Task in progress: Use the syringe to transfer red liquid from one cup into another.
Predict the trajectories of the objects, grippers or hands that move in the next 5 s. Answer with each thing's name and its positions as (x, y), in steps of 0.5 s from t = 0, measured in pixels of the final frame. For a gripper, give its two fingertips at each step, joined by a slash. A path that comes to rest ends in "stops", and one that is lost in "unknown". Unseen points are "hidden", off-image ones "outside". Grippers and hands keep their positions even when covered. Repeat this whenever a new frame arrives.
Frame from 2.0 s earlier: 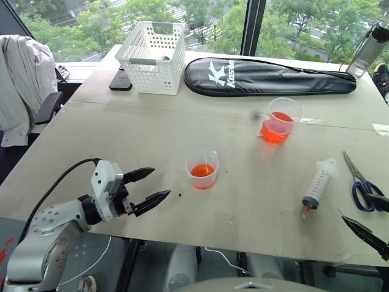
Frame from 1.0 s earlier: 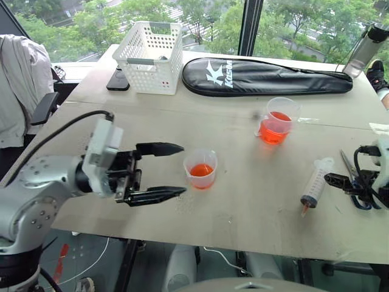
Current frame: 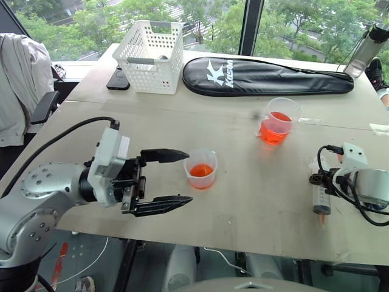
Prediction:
large clear plastic syringe: (320, 189) (322, 159) (312, 118) (300, 101) (288, 83) (285, 89) (284, 92) stops
left gripper: (190, 156)/(193, 198) (196, 150)/(201, 192) (196, 109)/(208, 143) (193, 62)/(214, 85) (190, 15)/(219, 26) (222, 29)/(247, 40) (253, 49)/(274, 56) (275, 55)/(294, 61) (284, 56)/(292, 60) (287, 57)/(292, 59) (288, 54)/(293, 56)
right gripper: (314, 181)/(309, 179) (312, 150)/(305, 150) (307, 113)/(298, 111) (300, 96)/(289, 93) (293, 80)/(280, 75) (292, 86)/(277, 81) (291, 88)/(276, 84) (288, 91)/(273, 87) stops

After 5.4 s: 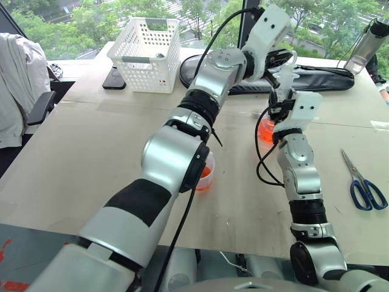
large clear plastic syringe: (281, 92) (282, 90) (284, 88) (294, 81) (291, 67) (246, 64) (201, 119) (194, 123) (193, 123) (194, 126) (194, 129)
left gripper: (288, 52)/(293, 54) (285, 46)/(294, 52) (259, 50)/(274, 59) (253, 55)/(271, 63) (228, 53)/(246, 57) (192, 58)/(210, 62) (180, 64)/(196, 72) (174, 79)/(181, 93) (182, 80)/(187, 88) (182, 84)/(186, 92) (182, 89)/(186, 96)
right gripper: (288, 92)/(272, 88) (288, 92)/(273, 88) (291, 88)/(275, 85) (302, 76)/(286, 72) (302, 60)/(282, 56) (252, 63)/(232, 68) (205, 112)/(188, 125) (196, 117)/(181, 131) (194, 115)/(180, 130) (195, 117)/(181, 132) (195, 120)/(182, 135)

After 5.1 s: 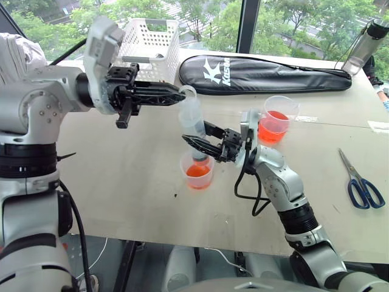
large clear plastic syringe: (194, 130) (192, 139) (194, 131) (194, 128) (194, 129) (186, 120) (166, 97) (160, 134) (154, 156) (150, 160) (159, 159)
left gripper: (182, 90)/(186, 97) (180, 105)/(185, 113) (184, 95)/(188, 104) (181, 111)/(187, 133) (193, 105)/(204, 128) (180, 99)/(192, 114) (157, 81)/(168, 87) (159, 115)/(166, 120) (160, 137)/(165, 142) (158, 137)/(163, 141) (148, 129)/(154, 134)
right gripper: (195, 120)/(182, 136) (191, 126)/(179, 142) (194, 117)/(181, 133) (194, 113)/(182, 131) (194, 113)/(182, 131) (196, 109)/(183, 135) (205, 100)/(191, 132) (249, 129)/(236, 165) (276, 151)/(264, 193) (274, 157)/(266, 204) (285, 152)/(276, 200)

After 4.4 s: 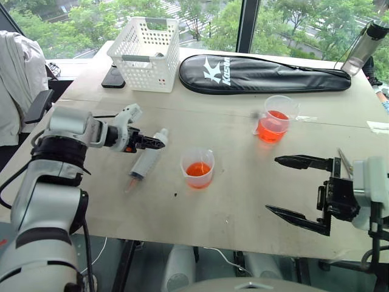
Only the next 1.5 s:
large clear plastic syringe: (148, 160) (159, 159) stops
left gripper: (160, 141)/(165, 145) (149, 121)/(153, 123) (143, 160)/(157, 174) (137, 184)/(156, 206)
right gripper: (274, 159)/(265, 206) (275, 147)/(267, 199) (324, 171)/(311, 205) (356, 193)/(339, 220)

